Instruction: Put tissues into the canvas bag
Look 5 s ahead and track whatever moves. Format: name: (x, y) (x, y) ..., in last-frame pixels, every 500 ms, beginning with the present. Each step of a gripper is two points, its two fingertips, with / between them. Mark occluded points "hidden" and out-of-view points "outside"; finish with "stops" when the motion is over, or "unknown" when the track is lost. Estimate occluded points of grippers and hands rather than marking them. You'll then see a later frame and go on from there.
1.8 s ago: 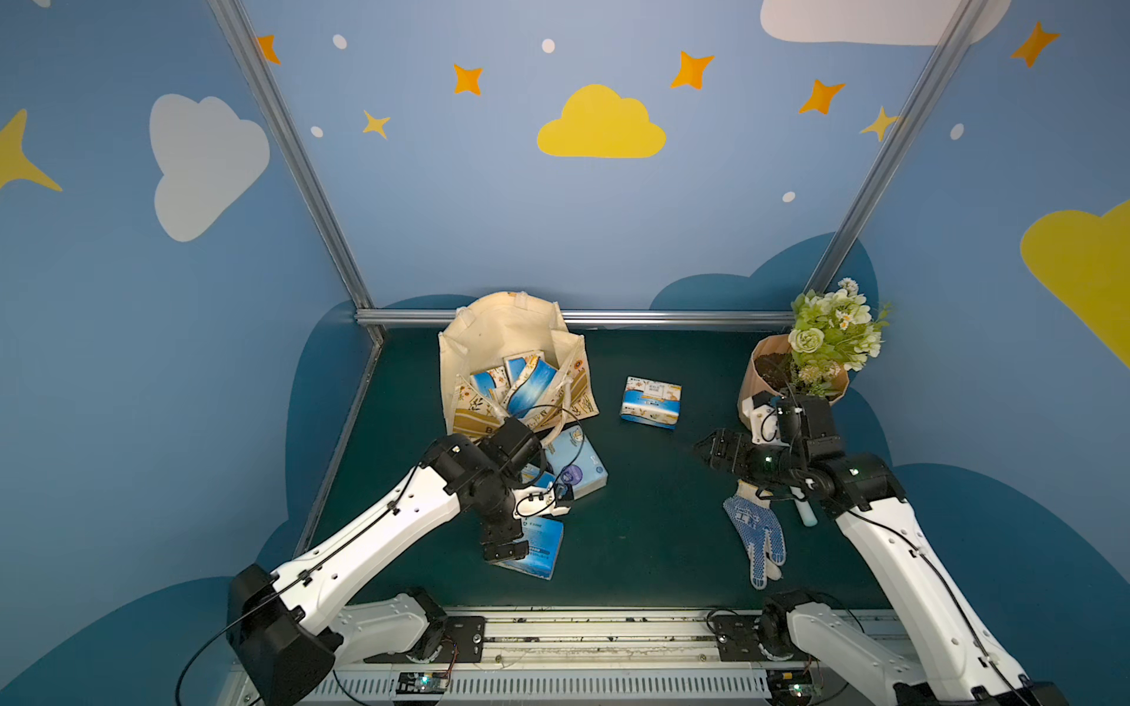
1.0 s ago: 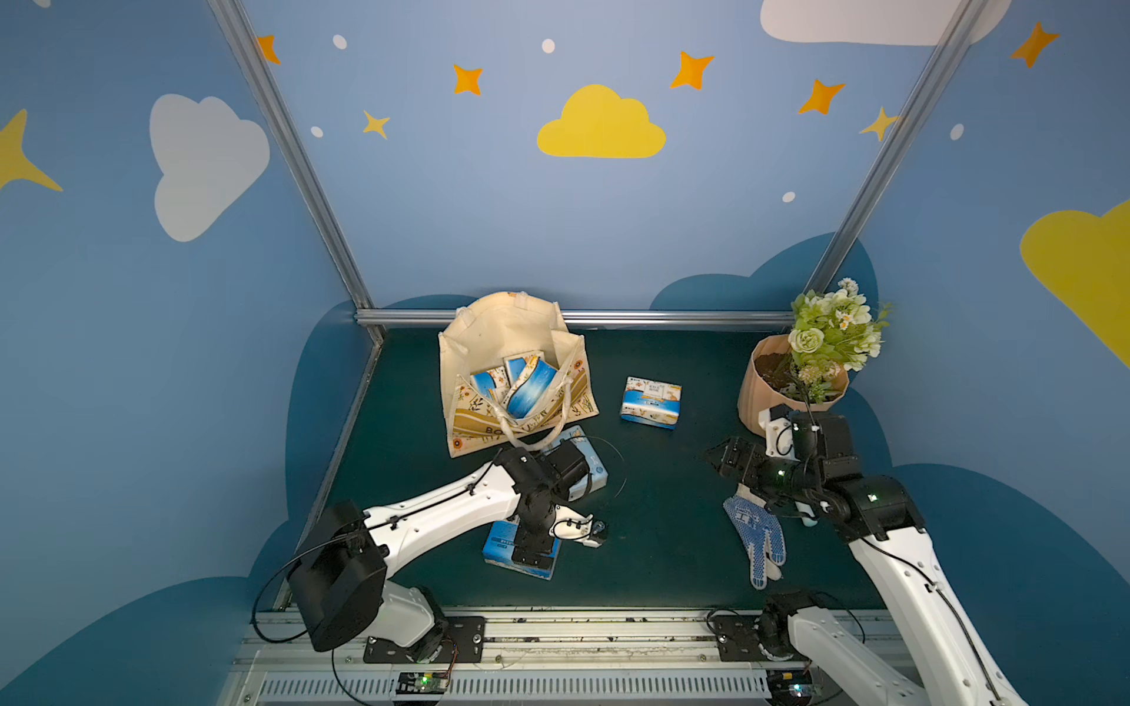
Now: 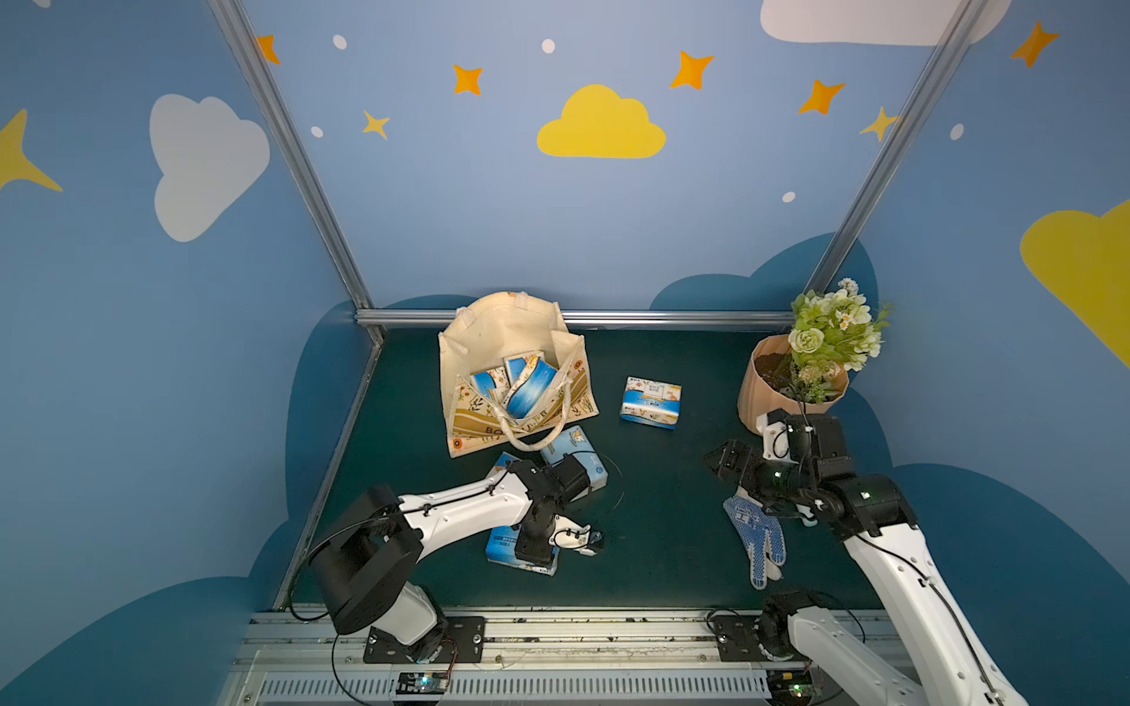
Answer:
blue tissue pack: (524, 545) (553, 510) (584, 439) (546, 349) (514, 344) (510, 356) (515, 368) stops
robot's left gripper: (549, 534)/(541, 562) (585, 495)/(583, 525) (612, 421)/(617, 453) (557, 306)/(574, 333) (512, 305)/(532, 325) (500, 332)/(524, 355) (497, 321)/(527, 350) (497, 296)/(532, 327) (478, 330)/(516, 373) (490, 434)/(510, 481) (501, 449)/(519, 496)
robot's right gripper: (703, 459)/(738, 480) (703, 460)/(737, 481) (703, 460)/(738, 481) (703, 460)/(738, 480) (702, 461)/(737, 481) (702, 464)/(738, 483) (699, 466)/(737, 484) (662, 466)/(704, 468) (600, 460)/(637, 445) (630, 407)/(670, 403) (636, 362)/(671, 364)

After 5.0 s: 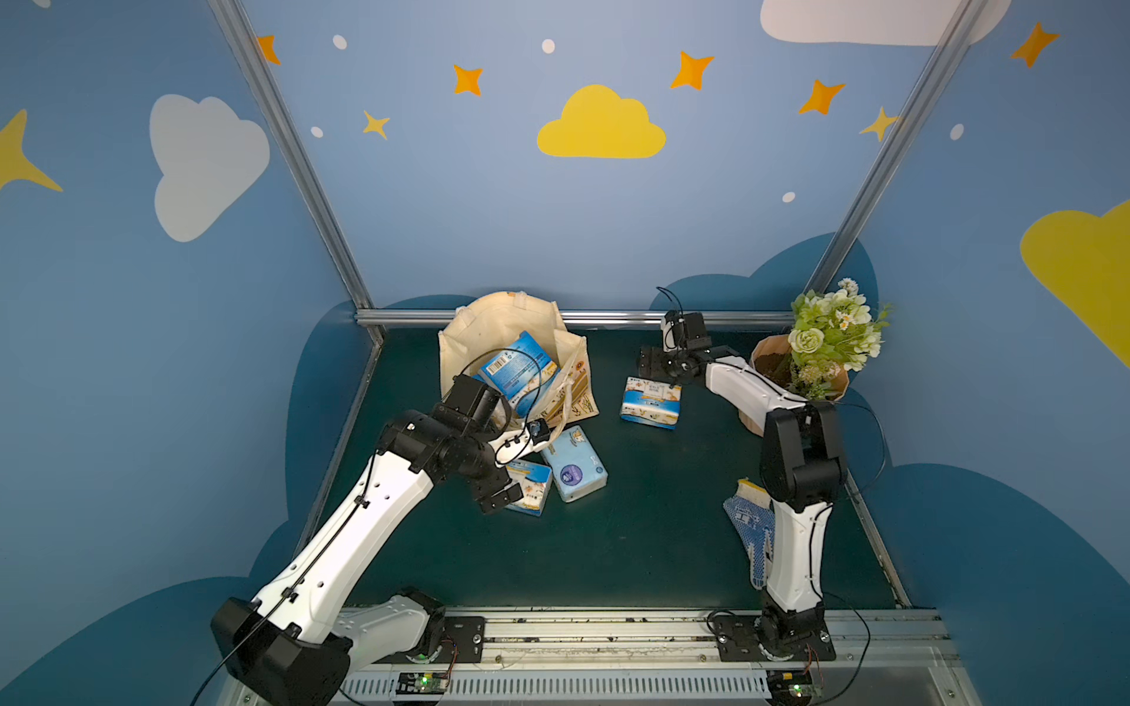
blue and white floral tissue pack: (652, 402) (652, 402) (639, 418) (631, 425) (627, 429) (629, 427) (641, 418) (608, 380) (576, 342) (548, 365) (519, 387)
robot's left gripper: (501, 449)/(519, 496) (509, 452)/(526, 499) (513, 454)/(529, 503) (515, 451)/(531, 499) (515, 447)/(533, 495) (511, 443)/(531, 491) (504, 427)/(529, 472) (466, 379)/(510, 408) (421, 375)/(473, 385) stops
robot's right gripper: (636, 362)/(670, 364) (627, 374)/(657, 377) (620, 400)/(652, 400) (611, 419)/(646, 412) (606, 431)/(641, 422) (613, 430)/(640, 423) (625, 422)/(653, 414) (628, 382)/(660, 369) (562, 356)/(593, 333) (497, 353)/(526, 331) (488, 358)/(522, 337)

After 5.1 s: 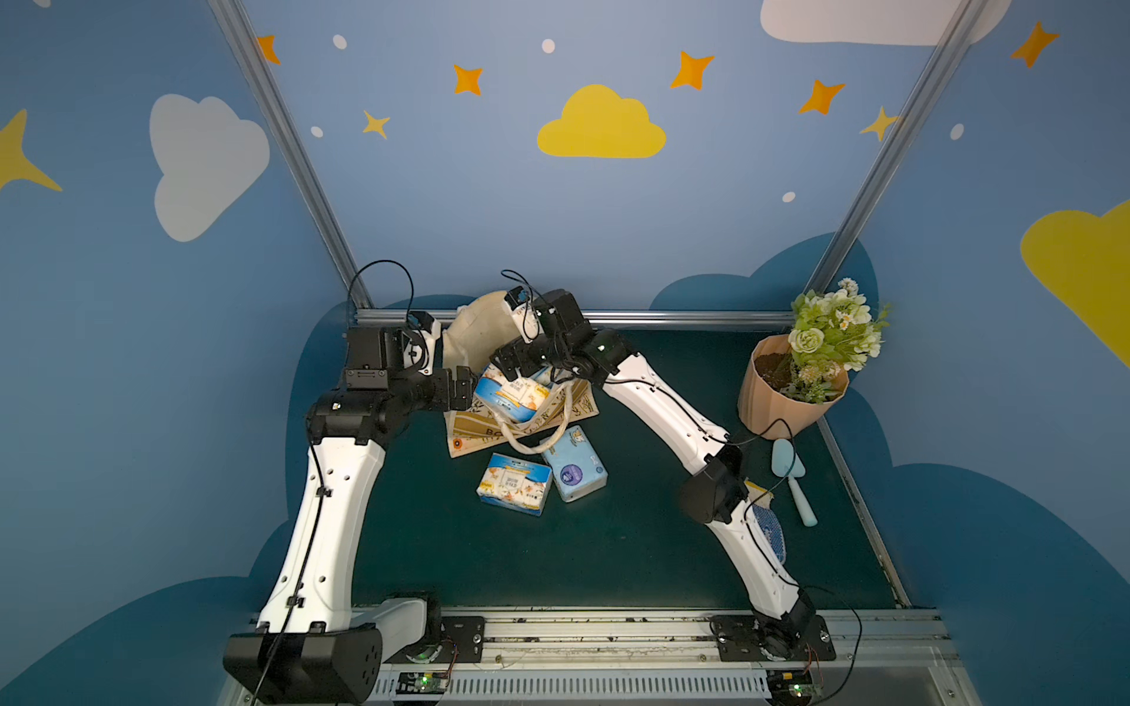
light blue tissue pack with purple logo: (574, 462) (574, 462) (574, 462) (574, 462) (574, 462) (574, 462) (574, 463) (581, 465) (621, 474) stops
robot's left gripper: (425, 375)/(474, 379) (425, 375)/(474, 381) (491, 398)/(521, 446) (511, 499)/(507, 553) (493, 484)/(500, 532) (497, 478)/(508, 524) (496, 477)/(509, 522) (496, 477)/(510, 522) (498, 478)/(510, 523) (511, 477)/(519, 525) (527, 472)/(545, 518)
robot's right gripper: (491, 358)/(525, 338) (499, 340)/(535, 321) (569, 295)/(615, 279) (668, 396)/(715, 394) (659, 441)/(701, 441) (581, 491)/(618, 471) (555, 484)/(590, 461) (572, 481)/(608, 460) (620, 493)/(660, 475) (610, 466)/(651, 453) (627, 440)/(664, 437)

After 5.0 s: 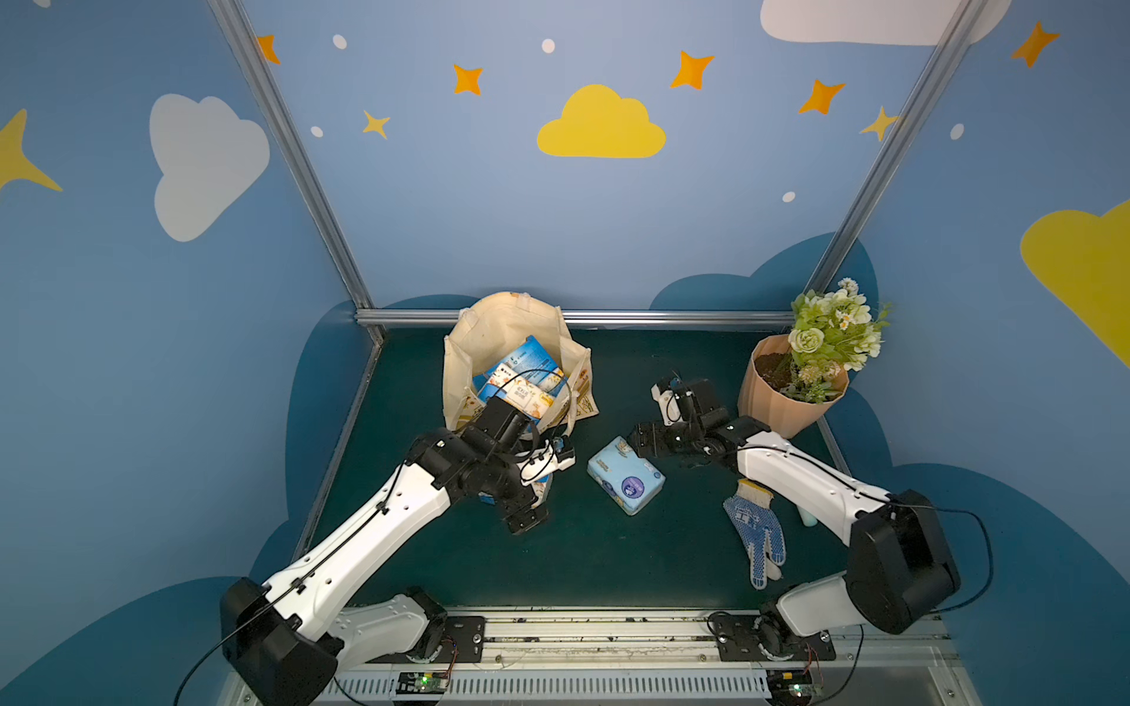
robot's right gripper: (627, 440)/(663, 437) (615, 462)/(649, 457) (608, 479)/(643, 459) (601, 489)/(634, 461) (608, 477)/(643, 455) (604, 482)/(637, 462) (607, 480)/(641, 458) (608, 480)/(641, 458) (614, 475)/(642, 458) (620, 469)/(643, 455) (624, 452)/(660, 436)

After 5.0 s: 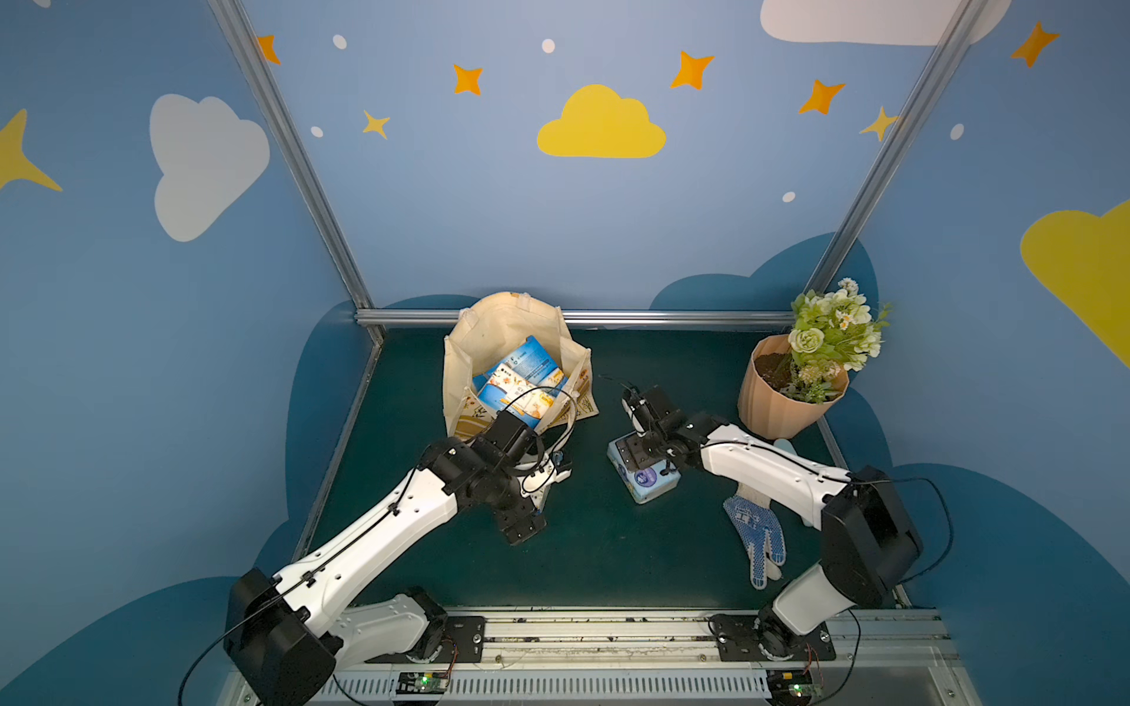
light blue tissue pack with purple logo: (643, 464) (643, 464) (639, 466) (632, 464) (629, 468) (632, 458) (635, 421) (619, 384) (554, 345) (527, 334) (531, 345)
robot's left gripper: (520, 483)/(540, 529) (519, 488)/(540, 533) (520, 489)/(540, 534) (520, 490)/(541, 534) (520, 490)/(540, 534) (518, 477)/(544, 518) (492, 438)/(529, 470) (468, 428)/(510, 451) (463, 424)/(505, 442) stops
robot's right gripper: (623, 453)/(659, 436) (627, 456)/(663, 445) (616, 460)/(649, 451) (617, 458)/(638, 454) (621, 457)/(634, 455) (627, 446)/(637, 445) (634, 408)/(644, 407) (618, 370)/(627, 368) (551, 329)/(559, 326) (520, 321)/(531, 318) (513, 321)/(538, 307)

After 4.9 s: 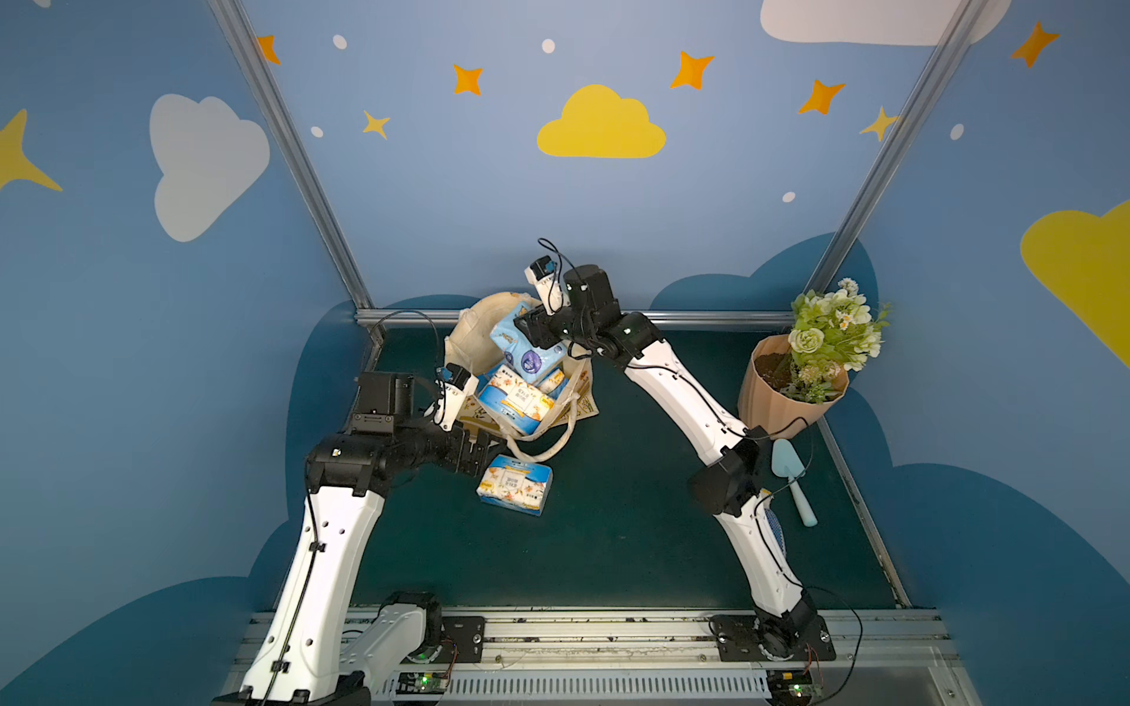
blue tissue pack: (526, 379) (531, 385) (531, 385) (531, 385) (531, 385) (531, 385) (536, 388) (538, 393) (547, 410) (557, 419) (555, 416)
blue and white floral tissue pack: (517, 401) (519, 408) (519, 408) (519, 408) (520, 408) (521, 408) (527, 411) (531, 414) (536, 430) stops
light blue tissue pack with purple logo: (530, 342) (535, 355) (534, 354) (534, 353) (533, 353) (533, 353) (537, 357) (540, 358) (555, 388) (591, 430) (588, 428)
blue and white floral tissue pack: (514, 484) (514, 484) (514, 484) (514, 484) (514, 484) (514, 484) (517, 486) (517, 498) stops
cream canvas bag: (516, 376) (517, 376) (517, 376) (517, 376) (517, 376) (517, 376) (519, 379) (519, 381) (528, 400) (543, 423) (541, 421)
robot's left gripper: (463, 425)/(503, 443) (459, 425)/(501, 441) (450, 410)/(494, 430) (451, 457)/(478, 503) (477, 500)/(483, 548) (499, 469)/(506, 513) (512, 464)/(516, 509) (513, 469)/(517, 512) (517, 497)/(518, 545) (512, 475)/(522, 518) (512, 473)/(523, 515)
robot's right gripper: (515, 321)/(535, 310) (516, 312)/(547, 295) (558, 293)/(597, 278) (620, 384)/(661, 378) (636, 453)/(674, 457) (641, 453)/(678, 459) (648, 453)/(686, 459) (651, 452)/(688, 459) (648, 451)/(685, 457) (640, 454)/(676, 460) (618, 457)/(650, 463)

